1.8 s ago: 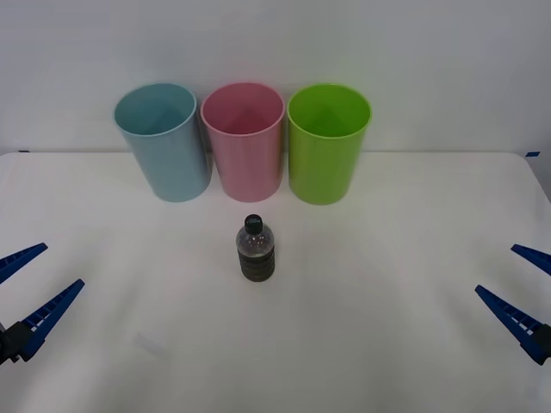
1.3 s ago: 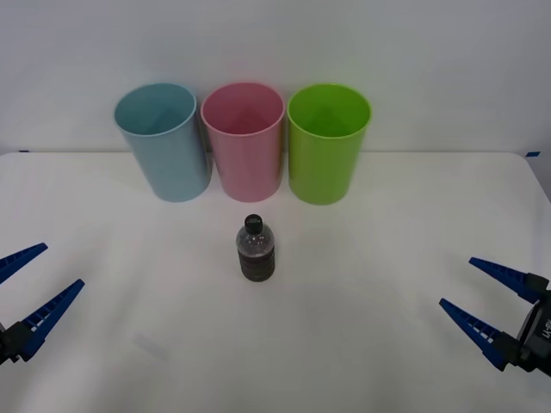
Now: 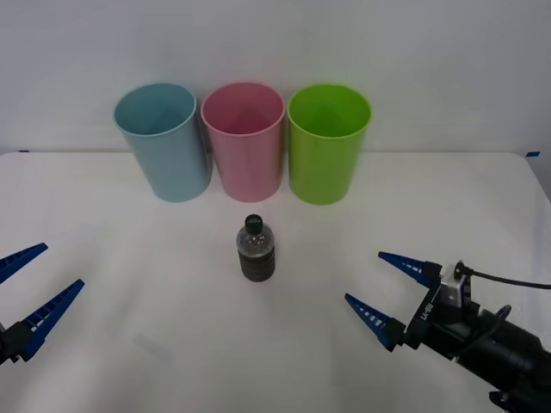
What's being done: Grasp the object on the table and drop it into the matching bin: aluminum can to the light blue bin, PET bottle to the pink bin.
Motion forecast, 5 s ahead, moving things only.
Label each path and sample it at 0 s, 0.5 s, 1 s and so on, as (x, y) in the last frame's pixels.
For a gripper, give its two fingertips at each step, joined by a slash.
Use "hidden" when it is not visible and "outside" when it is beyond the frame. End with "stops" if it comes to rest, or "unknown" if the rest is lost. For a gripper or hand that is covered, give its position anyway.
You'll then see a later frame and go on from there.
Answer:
PET bottle with black cap: (256, 250) (256, 250) (256, 250) (256, 250) (256, 250) (256, 250) (254, 249) (250, 247) (255, 230) (264, 204) (273, 178)
robot's right gripper: (347, 293)/(377, 255) (306, 282)/(339, 246) (270, 273)/(307, 238) (248, 268)/(285, 235) (232, 258)/(269, 227) (227, 257)/(265, 226) (235, 249)/(253, 234) (234, 246)/(244, 237) (230, 237)/(240, 228) (230, 211)/(242, 202) (246, 176)/(258, 167)

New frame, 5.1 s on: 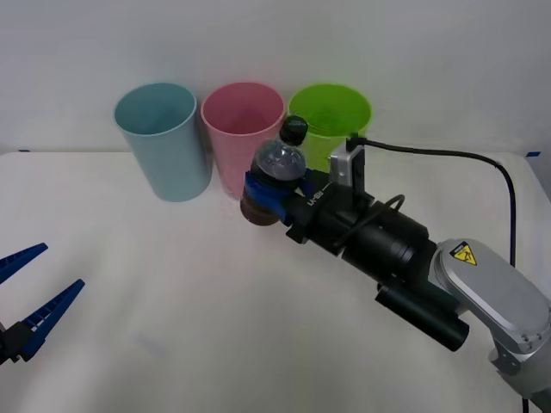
PET bottle with black cap: (274, 175) (282, 131) (266, 86) (247, 62) (240, 53) (239, 50) (238, 47) (242, 87) (245, 127) (247, 154) (245, 156)
robot's right gripper: (249, 171)/(260, 162) (256, 127)/(268, 120) (238, 82)/(251, 76) (221, 52)/(234, 47) (221, 38)/(235, 35) (220, 35)/(234, 33) (216, 37)/(237, 33) (201, 40)/(254, 30) (212, 47)/(264, 36) (231, 72)/(282, 53) (264, 127)/(311, 99)

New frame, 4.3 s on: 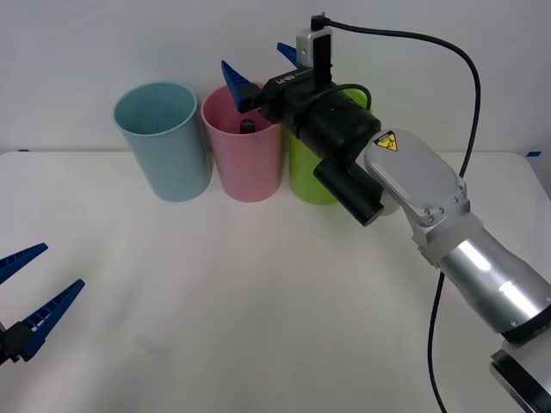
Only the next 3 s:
robot's right gripper: (224, 61)/(275, 45) (252, 106)/(300, 81) (289, 168)/(335, 135) (332, 217)/(373, 177) (375, 253)/(414, 210) (418, 292)/(449, 244) (469, 319)/(493, 269)

